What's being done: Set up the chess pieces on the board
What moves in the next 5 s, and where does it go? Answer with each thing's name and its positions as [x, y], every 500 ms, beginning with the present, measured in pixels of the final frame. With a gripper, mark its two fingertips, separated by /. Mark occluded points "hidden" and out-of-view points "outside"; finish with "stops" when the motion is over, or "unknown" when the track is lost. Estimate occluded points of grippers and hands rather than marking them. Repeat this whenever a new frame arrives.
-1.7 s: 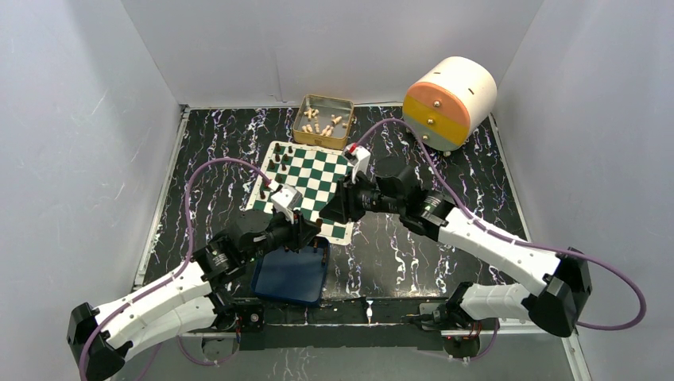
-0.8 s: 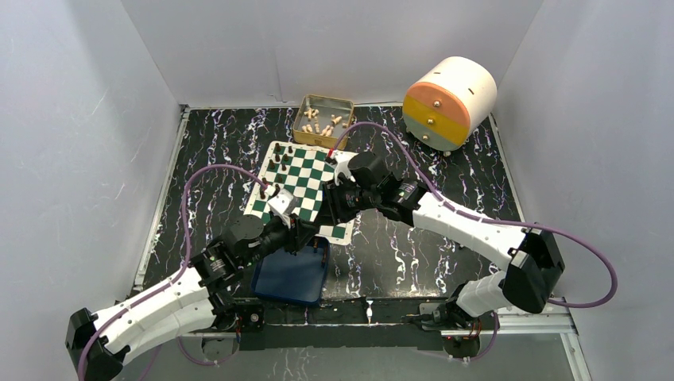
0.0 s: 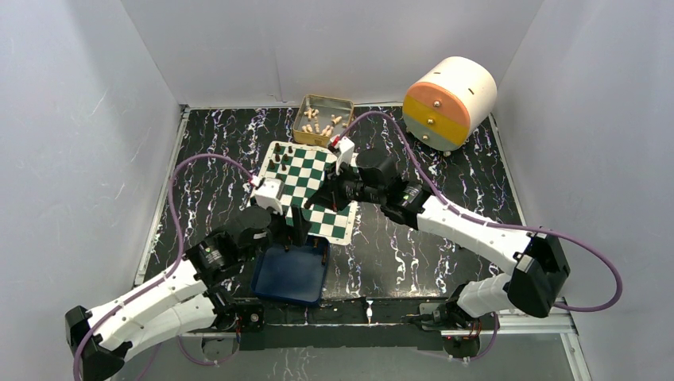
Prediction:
dark brown chess piece: [306, 206] hidden hidden hidden hidden hidden hidden hidden [259, 205] stops
left gripper: [296, 207]/[307, 228] [282, 192]/[282, 218] [267, 177]/[256, 209] [256, 175]/[241, 211] stops
right gripper: [304, 204]/[310, 207] [283, 198]/[289, 203] [263, 194]/[269, 200] [255, 198]/[262, 204] [255, 199]/[261, 205] [255, 200]/[261, 206] [255, 201]/[261, 207] [254, 201]/[262, 208] [254, 198]/[264, 207] [261, 196]/[271, 204] [272, 223]/[282, 230]

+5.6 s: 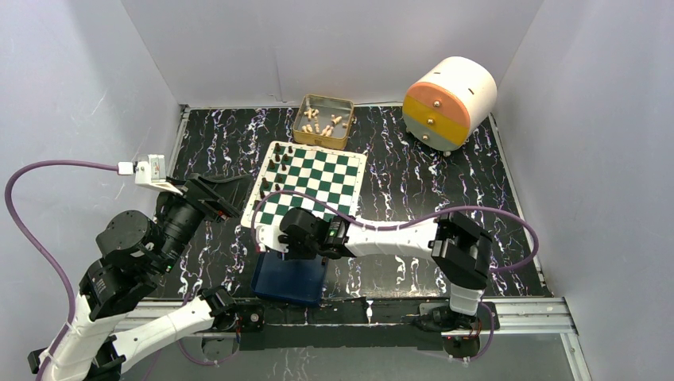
left gripper: [252, 176]/[239, 214] [252, 176]/[239, 214] [248, 177]/[236, 215] [245, 178]/[234, 217] [244, 178]/[234, 217] [242, 178]/[231, 218] [242, 179]/[231, 218] [258, 179]/[247, 214] [274, 182]/[270, 213] [281, 187]/[289, 218] [287, 188]/[295, 219]
right gripper: [284, 254]/[294, 258] [299, 261]/[309, 264] [302, 258]/[311, 261] [305, 254]/[313, 257] [306, 253]/[314, 256] [307, 253]/[313, 255] [304, 253]/[310, 255] [310, 228]/[315, 232] [319, 207]/[324, 211] [328, 204]/[332, 209] [328, 204]/[333, 209]

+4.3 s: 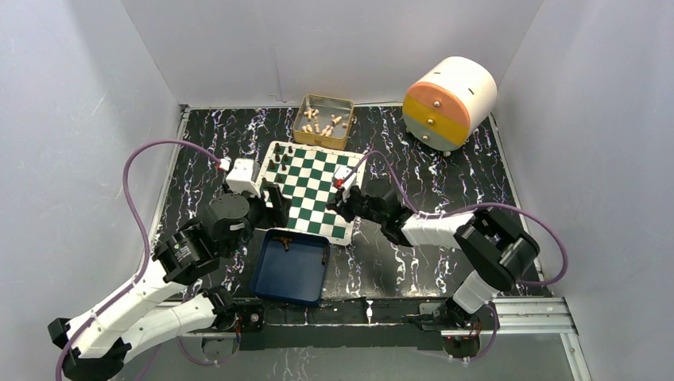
left gripper: [279, 186]/[288, 218] [285, 187]/[293, 218] [290, 188]/[298, 219] [295, 187]/[301, 218] [294, 183]/[300, 216] [283, 184]/[293, 212] [277, 185]/[288, 214] [274, 183]/[285, 214] [275, 183]/[286, 214] [283, 186]/[295, 215] [304, 188]/[319, 210]
right gripper: [327, 204]/[332, 209] [328, 204]/[332, 209] [329, 204]/[333, 210] [329, 205]/[335, 212] [329, 203]/[338, 211] [327, 207]/[338, 211] [324, 215]/[333, 220] [322, 217]/[329, 222] [323, 217]/[328, 221] [323, 214]/[328, 218] [329, 199]/[332, 204]

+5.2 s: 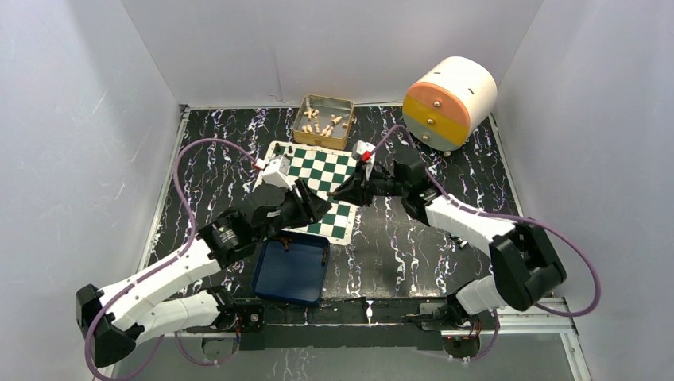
left gripper: [314, 189]/[331, 208] [323, 191]/[333, 205] [333, 192]/[336, 202] [340, 194]/[337, 200] [328, 191]/[324, 196] [295, 181]/[291, 186] [274, 176]/[272, 181] [276, 179]/[274, 185] [278, 183]/[276, 189] stops
right gripper: [332, 193]/[334, 198] [335, 194]/[337, 199] [338, 195]/[339, 201] [340, 195]/[341, 203] [347, 188]/[341, 210] [359, 189]/[348, 211] [367, 189]/[352, 211] [367, 187]/[352, 208] stops

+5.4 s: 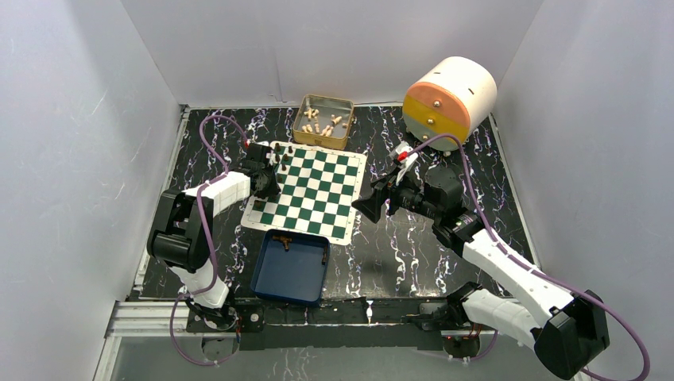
dark brown chess piece: [286, 245] [286, 245] [286, 245] [286, 245] [286, 245] hidden hidden hidden hidden [319, 215] [323, 221]
left gripper: [278, 181]/[279, 192] [277, 167]/[278, 179] [275, 152]/[277, 165] [262, 171]/[270, 196] [240, 180]/[250, 211] [232, 180]/[244, 212] [224, 180]/[238, 213] [223, 180]/[237, 213] [224, 181]/[238, 214] [255, 184]/[267, 209] [292, 197]/[297, 222]
right gripper: [368, 185]/[352, 205] [371, 182]/[356, 199] [373, 177]/[358, 193] [345, 194]/[335, 212] [301, 243]/[311, 249] [292, 246]/[302, 250] [283, 247]/[293, 251] [283, 247]/[289, 251] [283, 246]/[289, 251] [308, 223]/[312, 228] [323, 220]/[326, 225]

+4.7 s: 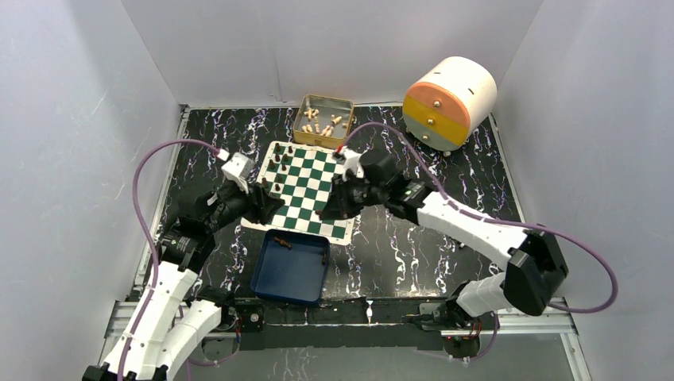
dark brown chess piece: [319, 215] [325, 226] [321, 227] [318, 226] [316, 218] [317, 208] [318, 199] stops
left gripper: [270, 185]/[281, 207] [309, 207]/[309, 235] [317, 216]/[313, 240] [320, 221]/[314, 238] [319, 216]/[316, 223] [320, 209]/[317, 215] [321, 201]/[318, 207] [321, 195]/[319, 202] stops
right gripper: [319, 213]/[322, 218] [326, 225]/[330, 231] [321, 225]/[324, 232] [318, 224]/[321, 230] [317, 216]/[320, 221] [317, 205]/[320, 210] [317, 194]/[320, 199] stops

